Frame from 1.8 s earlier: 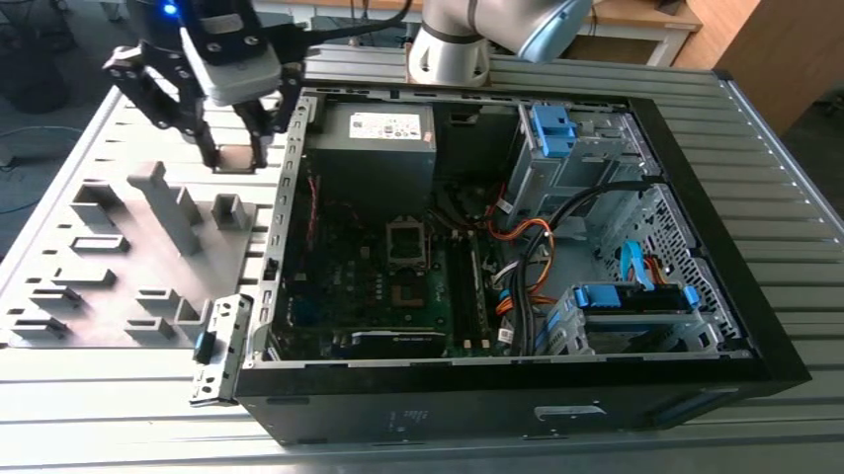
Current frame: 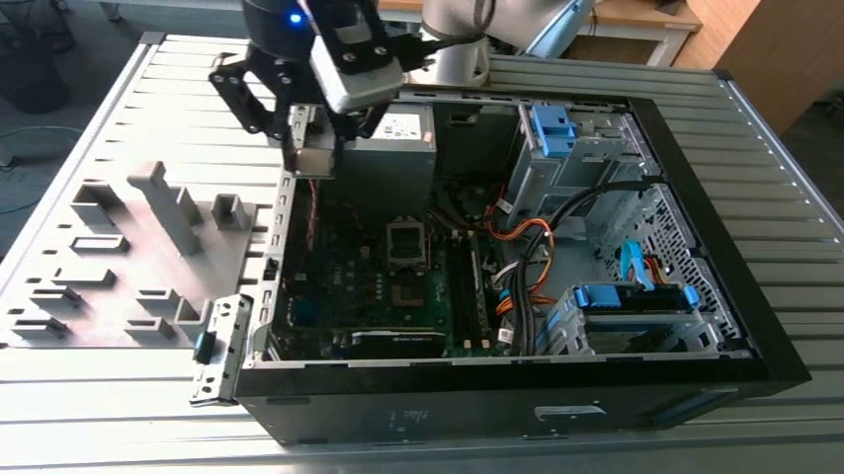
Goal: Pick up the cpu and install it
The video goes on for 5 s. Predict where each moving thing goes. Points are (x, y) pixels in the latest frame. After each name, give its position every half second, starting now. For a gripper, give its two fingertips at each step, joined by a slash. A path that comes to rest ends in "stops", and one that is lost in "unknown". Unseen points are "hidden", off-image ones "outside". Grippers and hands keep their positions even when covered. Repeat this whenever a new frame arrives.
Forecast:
square silver CPU chip: (314, 163) (331, 164) (348, 165) (365, 166) (381, 166) (394, 167) (397, 169) (398, 174) (406, 178) (411, 181) (413, 183)
gripper: (335, 166)/(293, 164) (356, 167)/(315, 165) (373, 167)/(332, 166) (386, 168)/(346, 167) (401, 169)/(361, 167) (415, 169)/(375, 168) (419, 170)/(379, 168) (419, 175)/(380, 174) (427, 179)/(388, 178) (430, 182)/(392, 181) (430, 185)/(392, 184)

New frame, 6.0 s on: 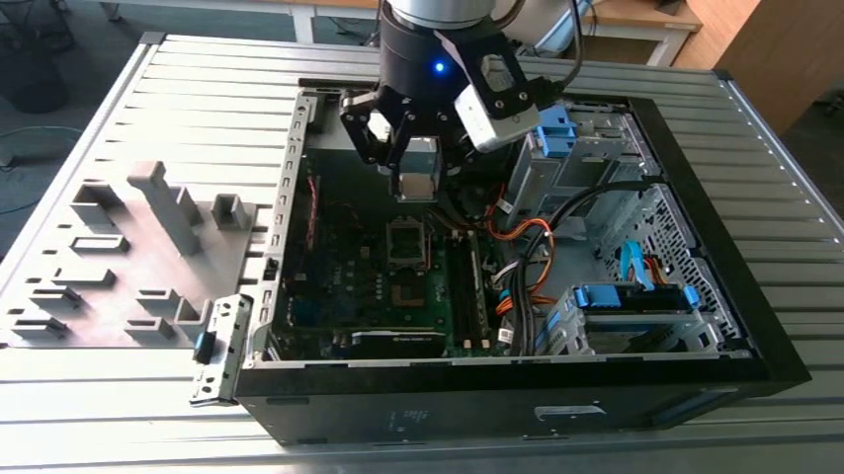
square silver CPU chip: (417, 187) (417, 188) (416, 189) (416, 191) (415, 196) (414, 203) (413, 209) (412, 216) (410, 225) (409, 236) (408, 246)
gripper: (437, 188)/(399, 188) (437, 190)/(399, 190) (437, 190)/(399, 190) (436, 191)/(399, 191) (436, 195)/(398, 196) (435, 201)/(398, 201) (434, 208)/(397, 209) (432, 216)/(395, 216) (429, 225)/(393, 225) (428, 237)/(392, 237) (427, 246)/(391, 247)

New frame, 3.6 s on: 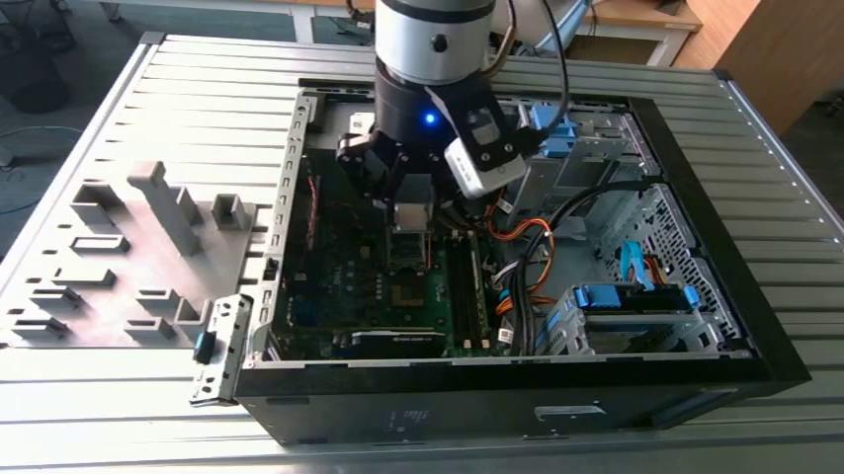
square silver CPU chip: (411, 217) (410, 228) (409, 238) (408, 248) (407, 256) (406, 263) (405, 268) (405, 272) (405, 276) stops
gripper: (431, 217)/(395, 218) (429, 227)/(393, 227) (428, 239)/(392, 239) (427, 248)/(391, 249) (426, 257)/(391, 257) (425, 263)/(391, 264) (425, 268)/(390, 269) (424, 272)/(390, 273) (423, 277)/(390, 278) (422, 281)/(390, 282) (422, 284)/(389, 285)

